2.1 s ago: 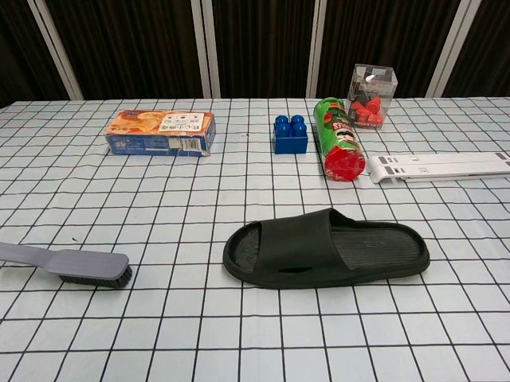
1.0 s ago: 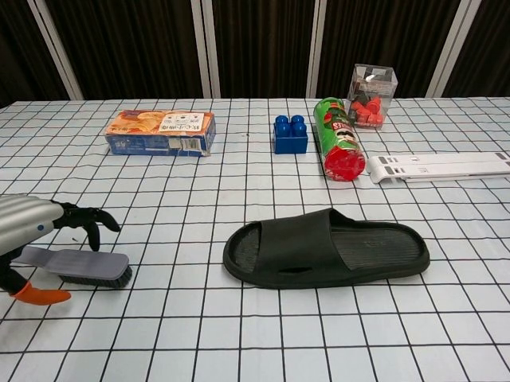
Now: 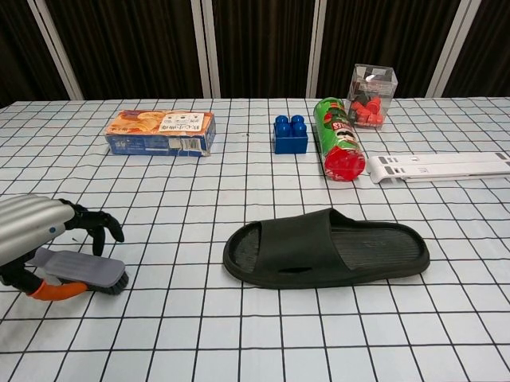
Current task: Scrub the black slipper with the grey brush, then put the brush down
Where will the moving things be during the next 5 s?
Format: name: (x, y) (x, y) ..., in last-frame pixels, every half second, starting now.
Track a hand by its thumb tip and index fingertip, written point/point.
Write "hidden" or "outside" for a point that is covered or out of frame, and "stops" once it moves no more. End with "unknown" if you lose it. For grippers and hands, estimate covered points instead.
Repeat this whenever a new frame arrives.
grey brush: (61, 267) (63, 268) (63, 266) (64, 252) (93, 210) (173, 179) (216, 183) (228, 178) (230, 176) (240, 185) (253, 195)
left robot hand: (87, 287)/(123, 240) (91, 282)/(119, 247) (94, 275)/(113, 251) (96, 259)/(112, 237) (127, 217)/(137, 199) (204, 187)/(213, 171) (245, 191)/(253, 176) (257, 186)/(265, 170) (259, 183)/(266, 167) (269, 190)/(276, 175) (284, 197)/(290, 183)
right robot hand: outside outside outside outside outside outside (428, 302)/(345, 254) (375, 305)/(294, 266) (355, 297)/(275, 263) (358, 297)/(278, 265) (365, 305)/(286, 275)

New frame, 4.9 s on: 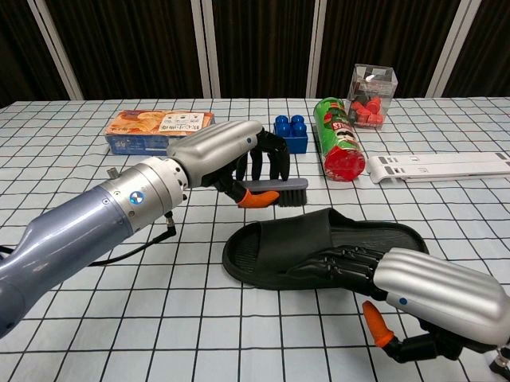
grey brush: (249, 191) (268, 208) (255, 212) (238, 212) (273, 208) (280, 209) (249, 207) (196, 196) (106, 212) (48, 246) (43, 251)
black slipper: (324, 251) (325, 252) (331, 253) (335, 253) (343, 254) (344, 254) stops
left robot hand: (279, 194)/(285, 180) (300, 210)/(305, 195) (286, 213)/(292, 199) (270, 212)/(277, 200) (306, 206)/(311, 194) (313, 206)/(317, 194) (281, 205)/(287, 193) (231, 194)/(237, 184) (139, 214)/(148, 202) (73, 256)/(87, 240) (70, 272)/(92, 232)
right robot hand: (366, 302)/(287, 273) (360, 314)/(282, 282) (359, 314)/(280, 284) (354, 314)/(275, 285) (354, 310)/(276, 281) (354, 309)/(276, 280) (355, 307)/(277, 277) (383, 289)/(301, 255) (456, 243)/(385, 186) (508, 201)/(481, 120) (508, 201)/(506, 120)

